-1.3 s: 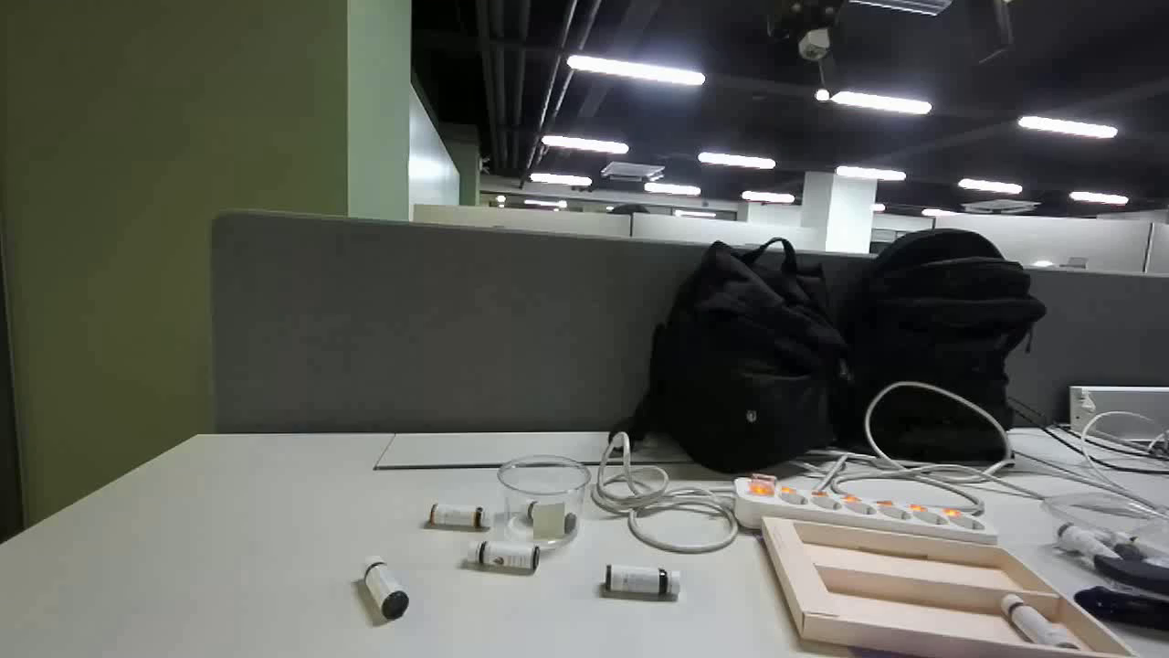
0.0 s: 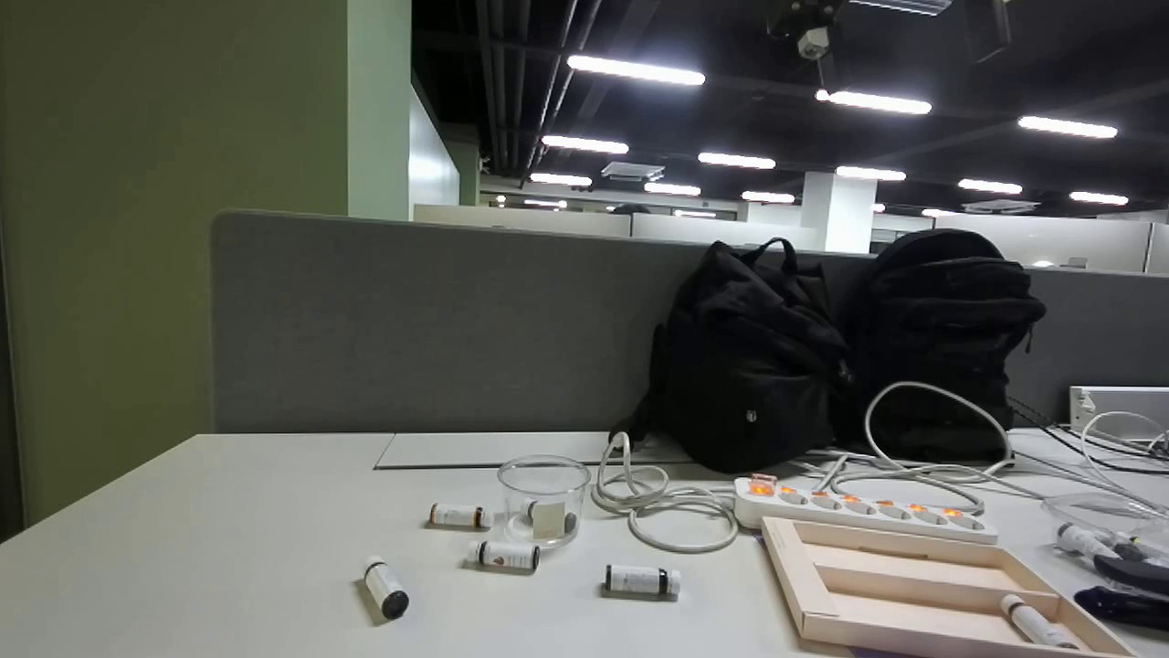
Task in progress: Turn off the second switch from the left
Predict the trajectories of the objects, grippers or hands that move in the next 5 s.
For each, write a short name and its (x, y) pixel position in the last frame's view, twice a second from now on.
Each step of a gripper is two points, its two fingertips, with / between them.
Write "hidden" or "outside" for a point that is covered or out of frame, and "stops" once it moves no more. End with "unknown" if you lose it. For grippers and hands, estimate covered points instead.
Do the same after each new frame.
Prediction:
black robot gripper: (782, 42)/(988, 60) (781, 40)/(988, 58) (774, 86)/(965, 101) (758, 205)/(907, 213) (747, 272)/(880, 269) (739, 291)/(879, 277) (749, 326)/(860, 312) (768, 369)/(833, 360) (787, 411)/(805, 408) (788, 420)/(797, 419) (785, 424)/(794, 424)

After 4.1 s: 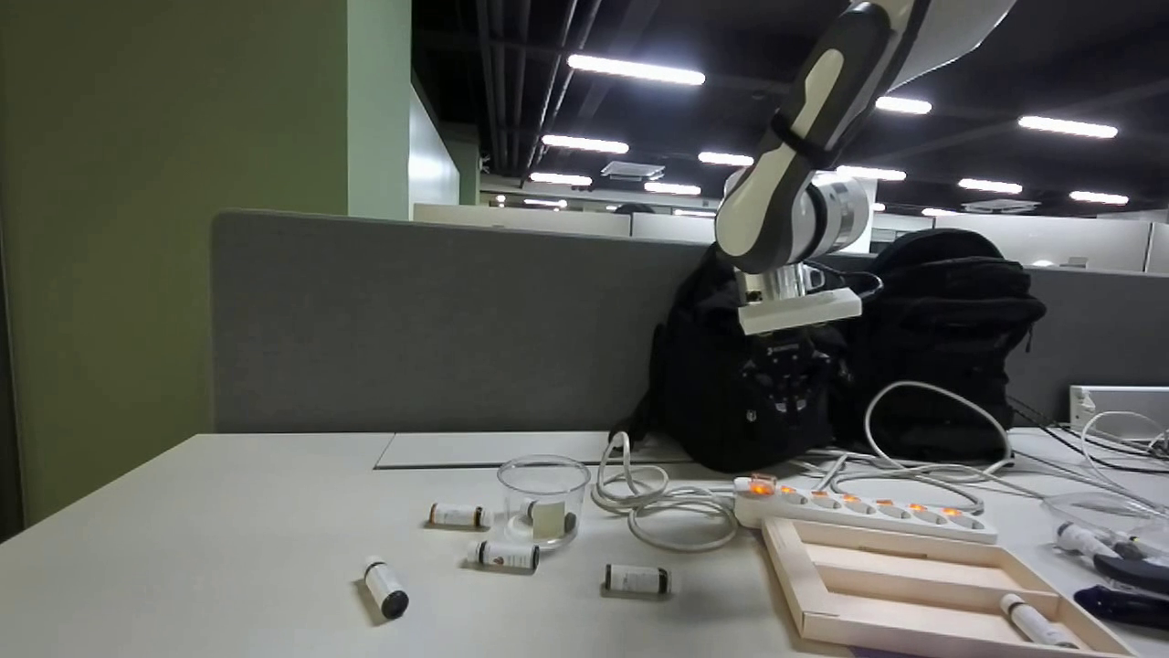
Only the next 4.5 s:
black robot gripper: (791, 417)/(800, 415) (787, 421)/(796, 420) (784, 425)/(793, 425) (786, 443)/(795, 443) (790, 468)/(799, 468) (788, 482)/(797, 482) (784, 486)/(793, 486) (778, 490)/(788, 490) (777, 490)/(786, 490) (794, 395)/(803, 393)

